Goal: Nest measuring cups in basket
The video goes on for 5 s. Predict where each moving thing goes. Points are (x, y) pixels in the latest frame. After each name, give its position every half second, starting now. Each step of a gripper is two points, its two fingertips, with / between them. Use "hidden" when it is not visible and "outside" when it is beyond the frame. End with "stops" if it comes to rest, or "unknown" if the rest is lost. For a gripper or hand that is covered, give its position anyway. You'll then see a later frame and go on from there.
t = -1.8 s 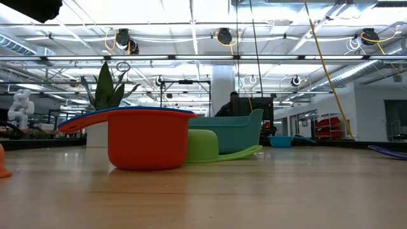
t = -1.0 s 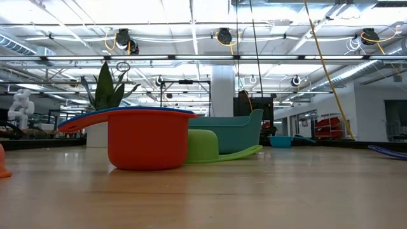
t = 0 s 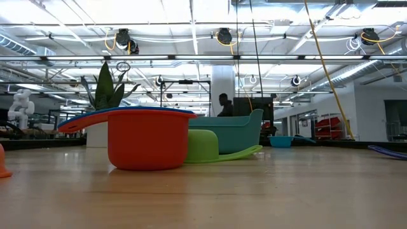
yellow measuring cup: hidden hidden hidden hidden hidden hidden hidden hidden hidden (127, 14) (141, 59)
robot's left gripper: outside outside outside outside outside outside outside outside outside outside (106, 30)/(105, 30)

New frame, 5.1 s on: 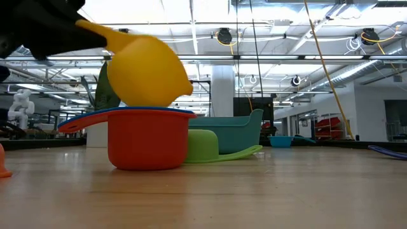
yellow measuring cup: (144, 68) (142, 87) (143, 90) (141, 92) (134, 113) (132, 118) (132, 118) (133, 119) (133, 119) (133, 119) (138, 118)
robot's left gripper: (109, 39)/(108, 40) (110, 54)/(105, 60) (118, 67)/(104, 81) (109, 63)/(91, 66) (86, 54)/(55, 45) (102, 31)/(79, 14) (116, 70)/(88, 45) (112, 107)/(81, 90) (107, 129)/(71, 117) (108, 139)/(84, 133) (104, 132)/(92, 131)

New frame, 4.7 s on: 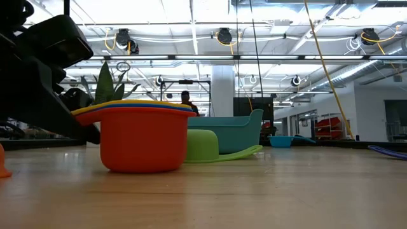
red measuring cup: (136, 137) (142, 133) (149, 130) (149, 133) (148, 137) (167, 121) (189, 75) (206, 50) (217, 63) (223, 78) (226, 98)
blue measuring cup: (136, 127) (143, 124) (149, 121) (149, 124) (148, 128) (167, 114) (188, 69) (205, 45) (217, 59) (223, 74) (226, 94)
yellow measuring cup: (134, 120) (141, 118) (149, 116) (148, 119) (148, 123) (167, 109) (187, 65) (205, 41) (216, 56) (222, 72) (226, 91)
green measuring cup: (203, 148) (204, 148) (205, 148) (205, 148) (205, 148) (213, 147) stops
robot's left gripper: (103, 141)/(84, 136) (111, 122)/(100, 121) (111, 128)/(101, 128) (112, 129)/(99, 128) (116, 127)/(100, 125) (125, 125)/(118, 125) (146, 69)/(138, 66) (180, 57)/(178, 58) (189, 60)/(188, 59) (196, 92)/(196, 93) (198, 98)/(198, 99)

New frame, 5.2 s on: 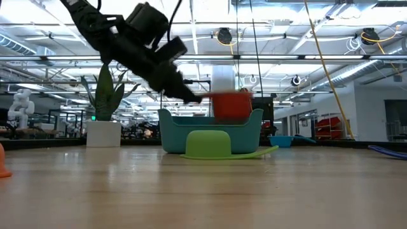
red measuring cup: (228, 106) (224, 119) (221, 131) (220, 135) stops
blue measuring cup: (228, 102) (224, 115) (220, 127) (219, 131) stops
yellow measuring cup: (227, 99) (224, 112) (219, 125) (218, 128) stops
robot's left gripper: (200, 102)/(200, 103) (198, 114)/(198, 116) (196, 117)/(196, 119) (194, 95)/(198, 94) (189, 45)/(189, 39) (186, 35)/(185, 30) (186, 29)/(185, 23) (186, 4)/outside (184, 2)/outside (184, 3)/outside (183, 8)/(178, 1)
robot's right gripper: outside outside outside outside outside outside outside/(274, 1) (293, 117)/(286, 114) (287, 141)/(274, 130) (279, 158)/(268, 145) (269, 146)/(268, 145)

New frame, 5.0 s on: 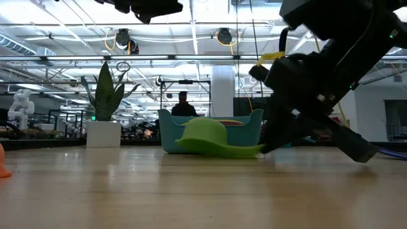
green measuring cup: (211, 140) (205, 69) hidden hidden hidden hidden hidden hidden hidden hidden (236, 1)
robot's left gripper: (183, 8)/(178, 1) outside outside outside outside outside outside outside outside outside outside
robot's right gripper: (269, 146)/(268, 145) (265, 75)/(265, 74) outside outside outside outside outside outside outside outside outside

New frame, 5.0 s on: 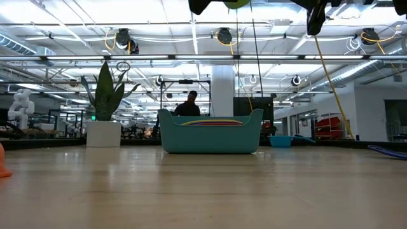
robot's left gripper: outside (234, 5)/(234, 8) outside outside outside outside outside outside outside outside outside

